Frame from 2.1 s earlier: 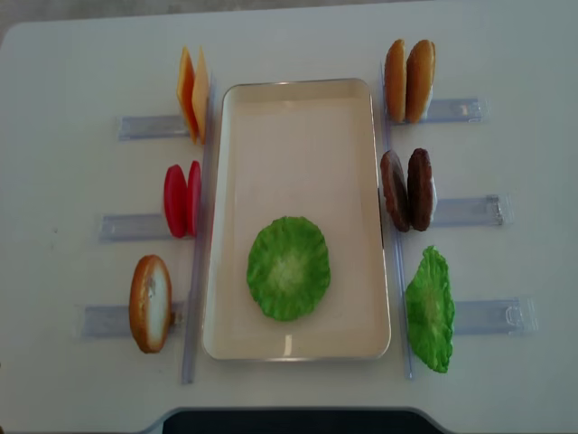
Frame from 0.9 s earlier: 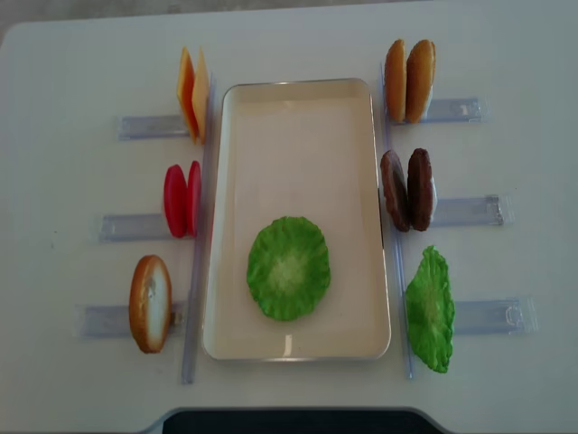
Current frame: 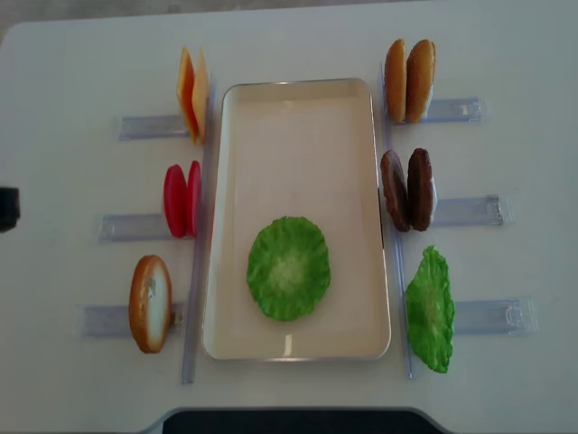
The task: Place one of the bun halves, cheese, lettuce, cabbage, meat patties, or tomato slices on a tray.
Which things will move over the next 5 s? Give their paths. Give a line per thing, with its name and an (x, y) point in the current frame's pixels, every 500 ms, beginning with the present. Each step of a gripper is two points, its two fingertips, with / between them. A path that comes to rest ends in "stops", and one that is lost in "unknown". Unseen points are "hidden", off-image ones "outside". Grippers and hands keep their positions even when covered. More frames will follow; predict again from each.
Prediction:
black robot gripper: outside (68, 124)/(39, 129) (99, 115)/(72, 120) (141, 125)/(114, 129) (187, 149)/(158, 150) (201, 176)/(172, 176) (205, 190)/(177, 188) (207, 199)/(182, 197) (199, 199)/(187, 197) (194, 198)/(188, 196) (186, 196)/(180, 195)

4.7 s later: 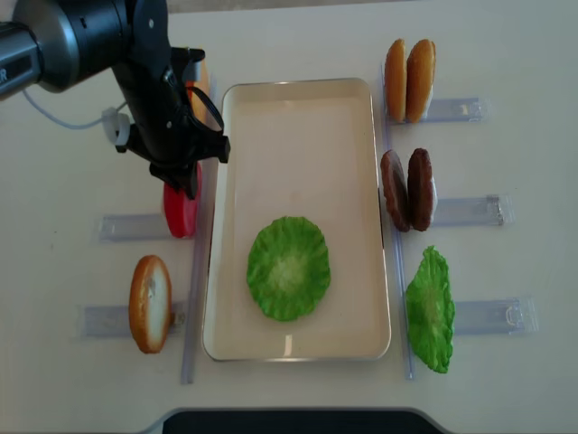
red tomato slice: (191, 199) (181, 198) (170, 197) (158, 225) (195, 226) (260, 211) (319, 200) (314, 219) (307, 240) (301, 249) (304, 255)
black robot gripper: (193, 198)/(188, 196) (182, 196)/(176, 194) (171, 193)/(164, 192) (158, 220)/(151, 218) (195, 222)/(189, 222) (257, 206)/(252, 209) (313, 195)/(308, 200) (309, 214)/(305, 218) (304, 235)/(300, 239) (298, 245)/(293, 248) (302, 250)/(297, 254)

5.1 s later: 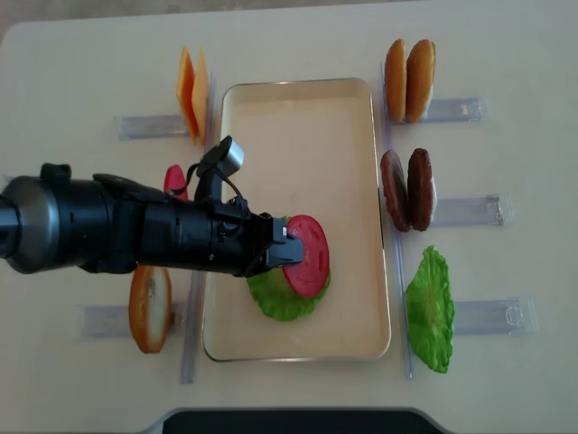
red tomato slice: (304, 256) (301, 263) (297, 268) stops
black robot gripper: (303, 250)/(298, 255) (302, 259)/(296, 263) (289, 256)/(278, 265) (239, 225)/(218, 238) (164, 177)/(135, 186) (103, 180)/(70, 183) (65, 186)/(26, 192) (51, 208)/(12, 218) (57, 240)/(23, 252) (38, 312)/(12, 329) (36, 324)/(6, 325)

